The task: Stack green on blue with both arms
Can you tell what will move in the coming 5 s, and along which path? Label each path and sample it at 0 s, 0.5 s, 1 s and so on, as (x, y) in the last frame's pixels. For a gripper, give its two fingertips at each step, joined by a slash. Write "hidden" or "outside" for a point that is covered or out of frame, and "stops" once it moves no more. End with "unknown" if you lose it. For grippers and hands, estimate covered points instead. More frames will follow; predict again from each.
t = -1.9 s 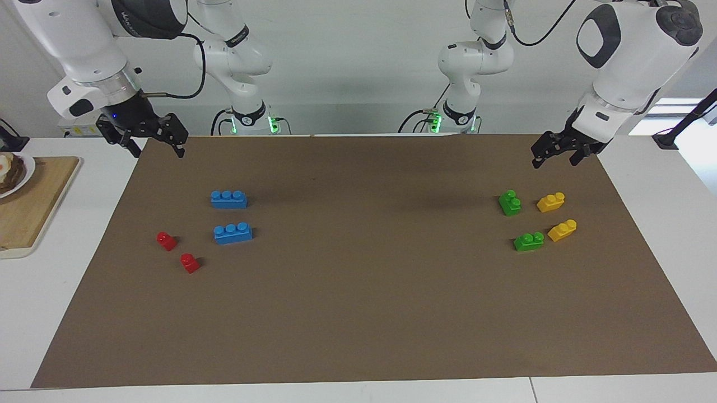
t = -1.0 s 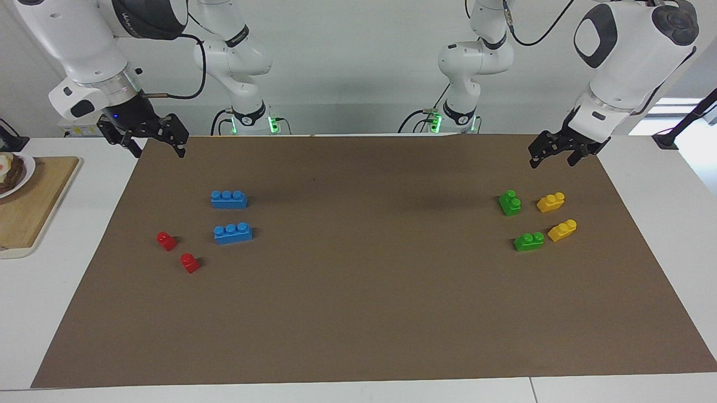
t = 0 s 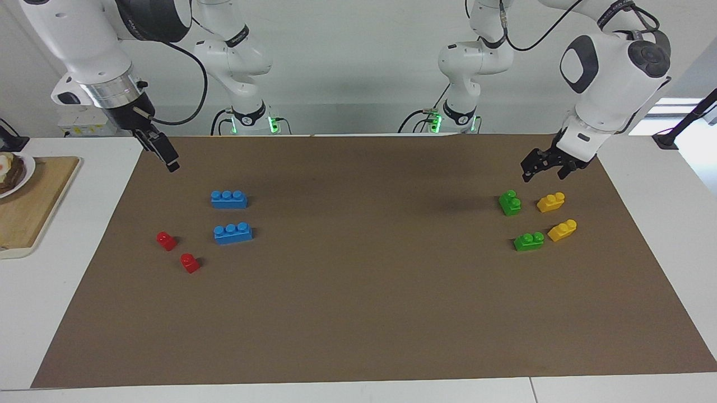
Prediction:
robot's left gripper: (528, 179)/(560, 176) (523, 186)/(552, 182) (514, 192)/(541, 188) (507, 197)/(533, 192) (503, 200)/(529, 195) (503, 201)/(528, 196) (499, 204)/(525, 199) (498, 205)/(522, 199) (502, 205)/(511, 203) stops
robot's right gripper: (151, 149)/(174, 169) (184, 159)/(188, 187) (190, 186)/(187, 216) (200, 199)/(198, 229) (208, 209)/(206, 238) (215, 213)/(213, 241) (216, 216)/(215, 244) (220, 220)/(220, 246) (225, 224)/(224, 250) (225, 225)/(224, 249) (226, 232)/(226, 246)

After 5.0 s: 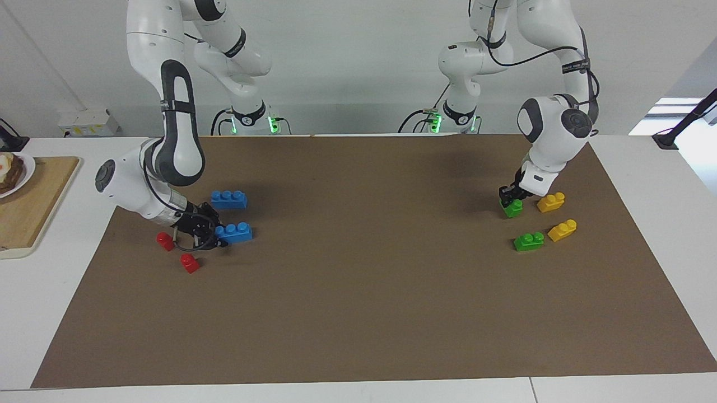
blue brick: (233, 233) (242, 235) (309, 229) (368, 218) (378, 219) (384, 221) stops
green brick: (512, 206) (512, 206) (512, 206) (513, 205) (507, 206) (496, 207) (478, 208) (457, 205) (427, 203) (401, 206) (391, 212)
robot's left gripper: (505, 206)/(514, 203) (505, 206)/(514, 203) (505, 206)/(514, 203) (506, 204)/(515, 201) (496, 206)/(504, 202) (489, 209)/(496, 204) (471, 211)/(476, 204) (454, 211)/(456, 203) (430, 210)/(429, 201) (398, 214)/(397, 205) (389, 220)/(389, 210)
robot's right gripper: (226, 232)/(226, 245) (232, 236)/(232, 246) (301, 228)/(301, 239) (361, 217)/(361, 227) (375, 217)/(376, 226) (375, 220)/(375, 229) stops

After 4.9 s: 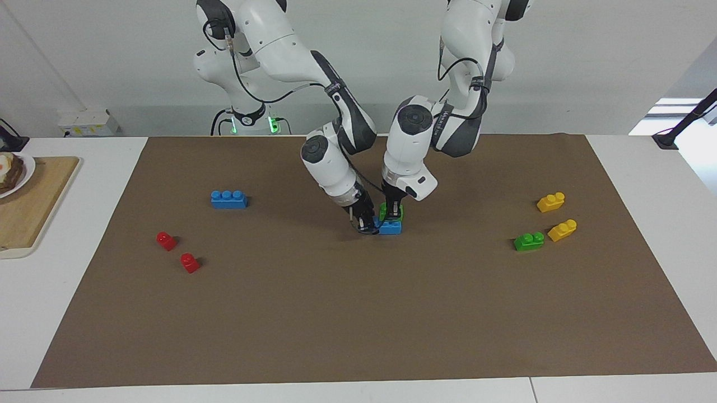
robot's left gripper: (389, 219)/(388, 210) (391, 221)/(389, 211) (391, 224)/(390, 214) (390, 223)/(389, 214) (390, 224)/(388, 214) (390, 225)/(388, 216) (404, 231)/(403, 206) (435, 215)/(442, 191) (494, 203)/(510, 183) (511, 179)/(539, 168) (510, 170)/(542, 163)
robot's right gripper: (376, 224)/(377, 233) (376, 224)/(377, 233) (376, 224)/(377, 233) (376, 224)/(377, 233) (376, 224)/(377, 233) (376, 224)/(377, 233) (376, 224)/(377, 233) (370, 223)/(367, 244) (357, 220)/(352, 247) (322, 208)/(322, 235) (262, 203)/(282, 218)

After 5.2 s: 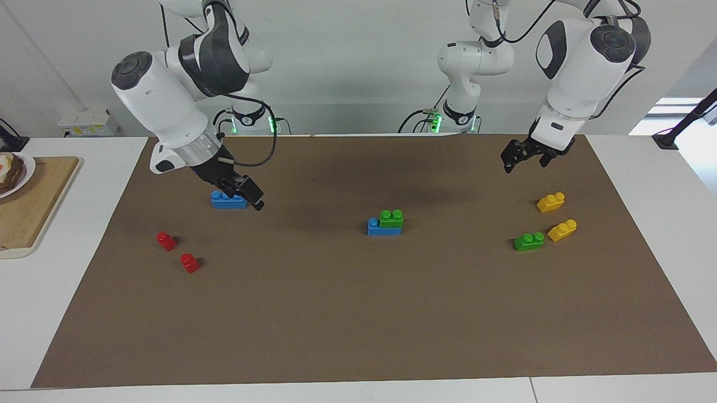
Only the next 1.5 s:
robot's right gripper: (230, 194)/(256, 204) (184, 162)/(221, 163) (161, 150)/(201, 148) (156, 150)/(196, 149)

